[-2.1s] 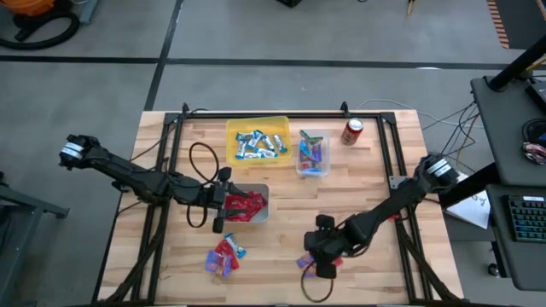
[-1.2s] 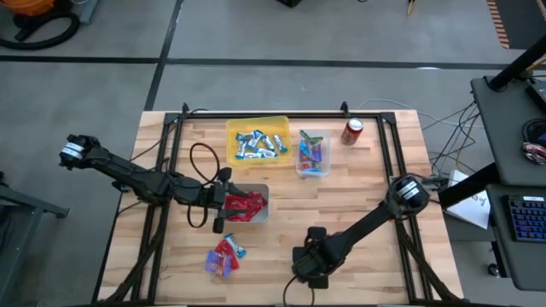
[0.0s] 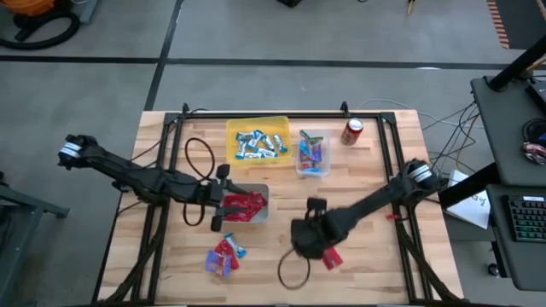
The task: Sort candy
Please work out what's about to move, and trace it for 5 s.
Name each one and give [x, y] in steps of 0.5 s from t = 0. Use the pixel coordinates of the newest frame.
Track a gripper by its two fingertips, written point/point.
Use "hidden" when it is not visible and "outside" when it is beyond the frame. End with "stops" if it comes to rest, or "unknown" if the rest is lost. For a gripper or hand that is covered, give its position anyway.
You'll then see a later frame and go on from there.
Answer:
robot's left gripper: [252, 195]/[250, 207] [246, 193]/[245, 204] [245, 193]/[243, 204] [242, 196]/[241, 207] [235, 225]/[233, 236] [237, 242]/[234, 252] [238, 246]/[234, 254] [239, 244]/[236, 253] [240, 251]/[238, 256] [239, 255]/[239, 256] [242, 252]/[242, 252]
robot's right gripper: [306, 229]/[306, 229] [305, 164]/[305, 164] [312, 142]/[312, 142] [307, 146]/[307, 146] [294, 161]/[294, 161] [291, 180]/[291, 180] [292, 189]/[292, 189] [293, 197]/[293, 197] [293, 197]/[293, 197] [293, 199]/[293, 199] [294, 203]/[294, 203]

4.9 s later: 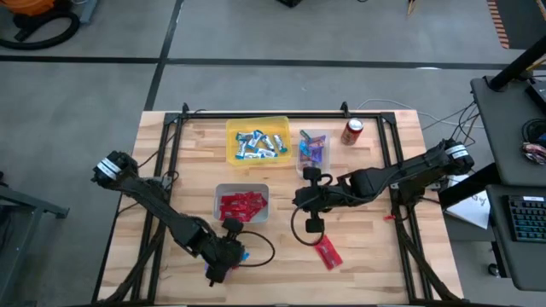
blue and white candy bar: [238, 249] [244, 197] [249, 159] [253, 137] [253, 139] stops
robot's left gripper: [240, 254]/[240, 254] [245, 201]/[245, 201] [250, 143]/[250, 143] [250, 136]/[250, 136] [248, 135]/[249, 141] [249, 166]/[248, 173] [229, 225]/[227, 233] [208, 258]/[206, 267] stops

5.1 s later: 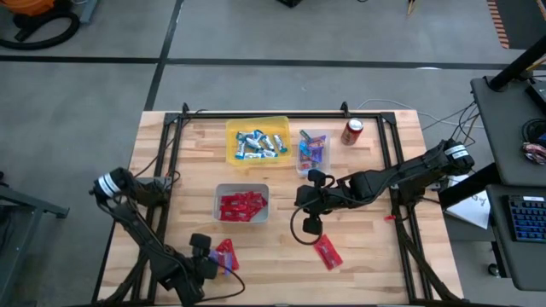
purple candy packet: [219, 262] [219, 261] [223, 255] [221, 265] [219, 273] [219, 273] [220, 274] [221, 274] [221, 273] [220, 267] [223, 231]
robot's left gripper: [210, 257]/[208, 270] [212, 265]/[212, 267] [218, 261]/[218, 261] [224, 254]/[224, 254] [220, 264]/[220, 264] [212, 272]/[212, 272] [215, 264]/[213, 276] [219, 260]/[216, 275] [219, 263]/[217, 271] [216, 266]/[216, 266] [220, 230]/[220, 230]
robot's right gripper: [295, 204]/[295, 204] [296, 204]/[296, 204] [295, 213]/[295, 213] [275, 231]/[275, 231] [267, 233]/[267, 233] [260, 242]/[260, 242] [263, 248]/[263, 248] [263, 248]/[263, 248] [264, 248]/[263, 248] [264, 248]/[264, 248] [272, 250]/[272, 250]

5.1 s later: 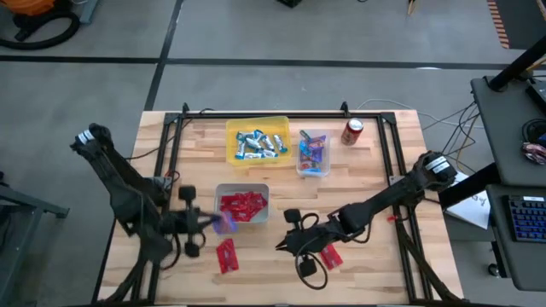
purple candy packet: [224, 223] [264, 164] [289, 147] [299, 145] [305, 148] [310, 150] [311, 153] [310, 157] stops
robot's left gripper: [221, 219]/[221, 219] [259, 160]/[259, 160] [289, 140]/[289, 140] [296, 142]/[296, 142] [300, 143]/[300, 143] [307, 148]/[307, 148] [305, 151]/[305, 151] [304, 151]/[305, 152] [303, 146]/[305, 152] [276, 159]/[277, 165] [247, 175]/[247, 180]
robot's right gripper: [276, 249]/[276, 249] [301, 217]/[301, 217] [311, 199]/[311, 199] [306, 199]/[306, 199] [302, 205]/[302, 205] [305, 203]/[305, 203] [305, 203]/[305, 203] [305, 203]/[305, 203] [305, 199]/[305, 199] [305, 195]/[305, 195] [322, 225]/[322, 225]

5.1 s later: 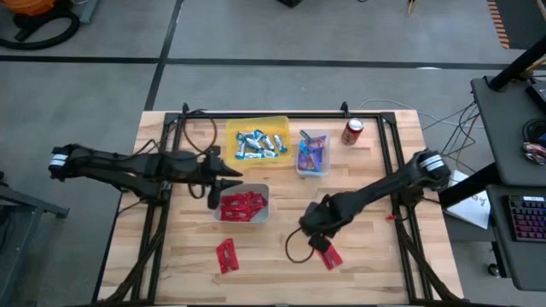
red candy packet: [328, 252] [328, 252] hidden hidden hidden hidden [258, 202] [255, 201] [250, 200] stops
robot's left gripper: [243, 176]/[243, 181] [234, 187]/[234, 193] [234, 188]/[234, 194] [235, 188]/[234, 194] [235, 188]/[234, 194] [235, 187]/[234, 193] [234, 186]/[234, 191] [234, 185]/[233, 191] [234, 185]/[233, 191] [234, 186]/[234, 191] [238, 209]/[238, 213]
robot's right gripper: [326, 230]/[326, 230] [330, 253]/[332, 251] [324, 261]/[335, 251] [325, 257]/[333, 250] [325, 255]/[328, 251] [316, 239]/[316, 239] [267, 207]/[267, 207] [258, 194]/[258, 193] [259, 196]/[259, 192] [259, 199]/[260, 194] [282, 203]/[282, 199]

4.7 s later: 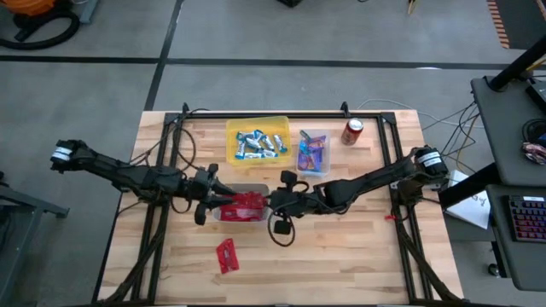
red candy packet: [227, 256] [227, 256] [227, 256] [227, 256] hidden hidden hidden [241, 225] [243, 219] [246, 210] [248, 202]
robot's left gripper: [237, 194]/[236, 200] [229, 220]/[230, 225] [221, 252]/[225, 255] [219, 254]/[231, 261] [224, 253]/[235, 259] [224, 253]/[233, 258] [227, 258]/[228, 260] [236, 243]/[237, 246] [249, 199]/[248, 202] [250, 189]/[248, 196] [252, 193]/[250, 200]
robot's right gripper: [263, 202]/[264, 197] [294, 203]/[295, 198] [304, 209]/[303, 204] [315, 210]/[314, 205] [316, 211]/[315, 206] [316, 211]/[315, 206] [316, 211]/[315, 206] [327, 207]/[326, 202] [333, 203]/[332, 198] stops

